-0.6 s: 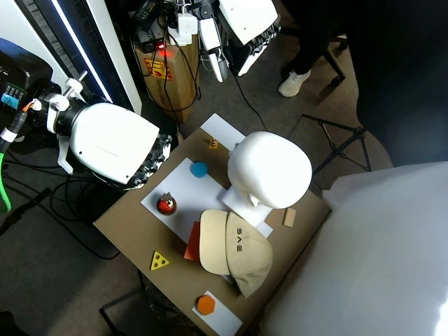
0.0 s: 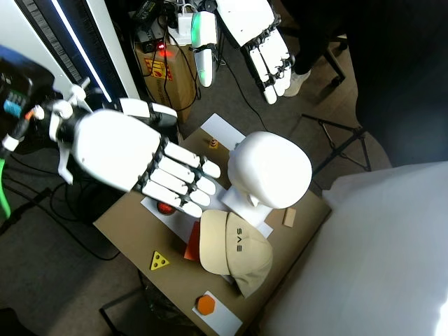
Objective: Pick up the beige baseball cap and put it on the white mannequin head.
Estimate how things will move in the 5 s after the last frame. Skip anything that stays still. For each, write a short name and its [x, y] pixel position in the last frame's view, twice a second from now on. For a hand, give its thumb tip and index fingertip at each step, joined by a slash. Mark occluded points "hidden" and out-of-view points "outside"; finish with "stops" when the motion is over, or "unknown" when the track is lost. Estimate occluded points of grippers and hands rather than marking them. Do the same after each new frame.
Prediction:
beige baseball cap: [236, 250] [236, 250] [236, 250] [236, 250] [236, 250] [236, 250] [236, 250] [236, 250] [235, 248] [233, 252] [240, 273]
orange square block: [206, 244] [206, 244] [206, 244] [206, 244] [206, 244] [206, 244] [206, 244] [206, 244] [201, 241] [194, 236] [194, 236]
left robot hand: [176, 116]/[220, 173] [184, 158]/[223, 196] [192, 200]/[226, 219] [200, 227]/[229, 235] [206, 231]/[232, 239] [216, 234]/[242, 241] [222, 235]/[247, 239] [225, 238]/[245, 241] [225, 245]/[235, 245] [236, 257]/[246, 256] [264, 279]/[278, 279]
right robot hand: [206, 86]/[272, 103] [211, 90]/[272, 105] [215, 95]/[272, 106] [218, 98]/[272, 108] [218, 100]/[272, 111] [215, 101]/[269, 114] stops

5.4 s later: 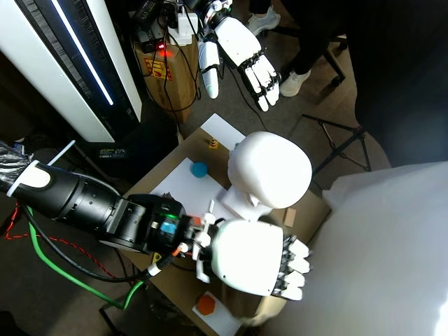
beige baseball cap: [256, 279] [341, 253] [327, 221] [313, 189] [293, 170] [277, 164] [270, 163] [268, 163] stops
left robot hand: [295, 255]/[308, 251] [382, 209]/[401, 191] [340, 176]/[358, 157] [299, 143]/[314, 122] [257, 126]/[269, 111] [233, 127]/[245, 118] [223, 129]/[235, 119] [221, 131]/[232, 123] [217, 131]/[230, 125] [210, 121]/[237, 121] [195, 109]/[243, 125]
right robot hand: [214, 98]/[265, 111] [217, 97]/[268, 108] [217, 94]/[269, 106] [218, 91]/[271, 103] [218, 88]/[272, 102] [223, 89]/[270, 99] [226, 93]/[274, 104] [222, 99]/[272, 111] [221, 99]/[271, 111] [218, 92]/[270, 104] [209, 81]/[265, 96]

